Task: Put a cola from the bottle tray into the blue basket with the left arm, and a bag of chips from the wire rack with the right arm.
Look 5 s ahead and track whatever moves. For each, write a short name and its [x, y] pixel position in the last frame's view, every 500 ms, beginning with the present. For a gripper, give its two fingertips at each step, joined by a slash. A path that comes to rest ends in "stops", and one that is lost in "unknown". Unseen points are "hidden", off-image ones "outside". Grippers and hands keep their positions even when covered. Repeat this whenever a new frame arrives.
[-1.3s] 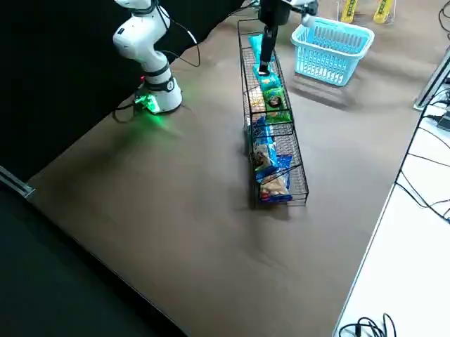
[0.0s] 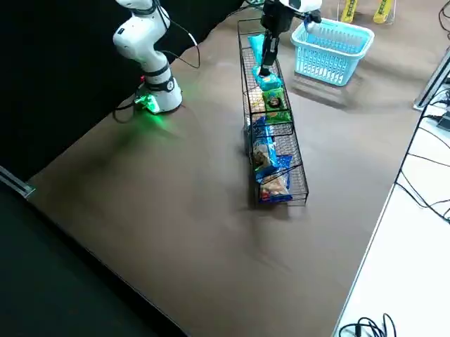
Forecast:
teal chip bag: [267, 78] [264, 72] [260, 65] [266, 46] [274, 24] [300, 4] hidden hidden hidden hidden hidden
red cola bottle: hidden hidden hidden hidden hidden hidden hidden hidden hidden [333, 12] [327, 22]
left gripper: [264, 75]/[266, 69] [260, 68]/[263, 63] [256, 61]/[259, 57] [262, 41]/[265, 37] [270, 19]/[272, 15] outside outside outside [338, 23]/[330, 14] [328, 20]/[328, 13] [310, 22]/[316, 13]

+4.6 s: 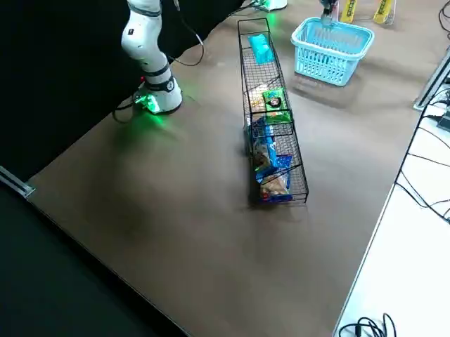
red cola bottle: [333, 12] [325, 24] [317, 37] [315, 39] [315, 40] [313, 47] [310, 53] stops
left gripper: [326, 20]/[328, 13] [306, 23]/[312, 13] [287, 26]/[297, 13] [281, 34]/[293, 19] [277, 43]/[291, 26] [276, 43]/[290, 26] [275, 43]/[289, 25] [280, 38]/[293, 21] stops

